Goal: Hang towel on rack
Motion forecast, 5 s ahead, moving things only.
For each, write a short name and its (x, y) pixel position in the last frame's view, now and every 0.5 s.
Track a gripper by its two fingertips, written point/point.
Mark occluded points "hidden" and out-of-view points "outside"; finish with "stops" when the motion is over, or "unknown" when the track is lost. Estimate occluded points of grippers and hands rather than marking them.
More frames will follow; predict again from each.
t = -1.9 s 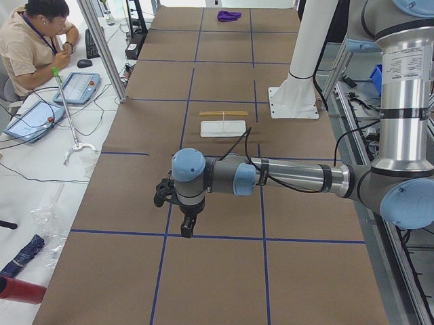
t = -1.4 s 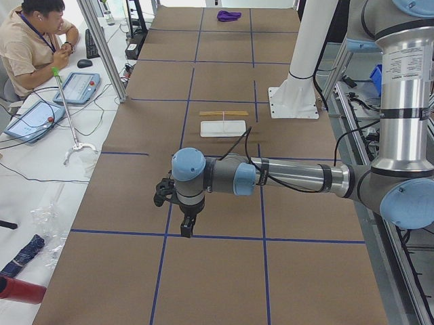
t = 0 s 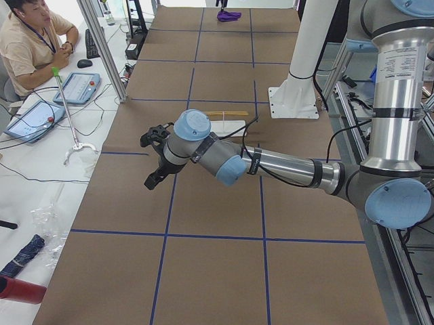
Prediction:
purple towel: (229, 16) (229, 16) (229, 16) (229, 16) (229, 16) (229, 16) (228, 16) (228, 16) (225, 18) (221, 24) (217, 35)
robot's left gripper: (151, 186)/(170, 171) (150, 185)/(169, 170) (149, 184)/(168, 169) (149, 184)/(168, 169) (151, 185)/(169, 170) (151, 186)/(170, 171) (151, 186)/(170, 171) (151, 186)/(170, 171) (150, 183)/(169, 169) (144, 179)/(163, 164) (150, 161)/(166, 146)
robot's right gripper: (222, 13)/(217, 7) (231, 16)/(226, 10) (237, 19)/(233, 13) (238, 20)/(234, 16) (237, 20)/(235, 17) (238, 20)/(235, 17) (236, 19)/(236, 19) (233, 19)/(233, 19) (226, 14)/(226, 14) outside outside

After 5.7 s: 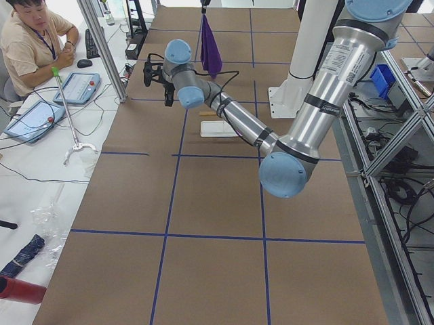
purple towel: (210, 50) (207, 55) (208, 59) (214, 61) (210, 62) (211, 62) (211, 68) (210, 81) (209, 94) (208, 105) (207, 115)
robot's left gripper: (167, 105)/(168, 87) (182, 81)/(176, 69) (195, 70)/(187, 60) (208, 68)/(202, 60) (213, 64)/(208, 57) (212, 62)/(209, 57) (211, 59)/(211, 59) (212, 64)/(212, 63) (206, 78)/(206, 77) (207, 111)/(207, 111) (206, 131)/(206, 131)
robot's right gripper: (204, 14)/(204, 14) (206, 25)/(206, 25) (208, 27)/(208, 27) (209, 28)/(209, 28) (209, 27)/(209, 27) (209, 27)/(209, 27) (209, 28)/(209, 28) (212, 32)/(210, 31) (212, 35)/(207, 31) (210, 31)/(204, 24) (211, 21)/(205, 14)

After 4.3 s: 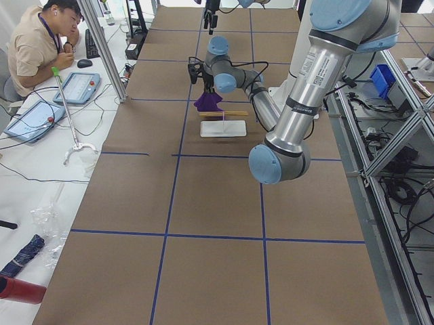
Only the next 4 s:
purple towel: (208, 102) (207, 111) (208, 117) stops
robot's left gripper: (206, 99)/(206, 98) (206, 126)/(207, 126) (205, 133)/(206, 131) (193, 145)/(200, 132) (176, 175)/(184, 158) (177, 216)/(185, 195) (197, 233)/(203, 208) stops
robot's right gripper: (210, 35)/(205, 28) (211, 24)/(205, 17) (211, 21)/(206, 14) (212, 12)/(209, 5) (217, 6)/outside stops

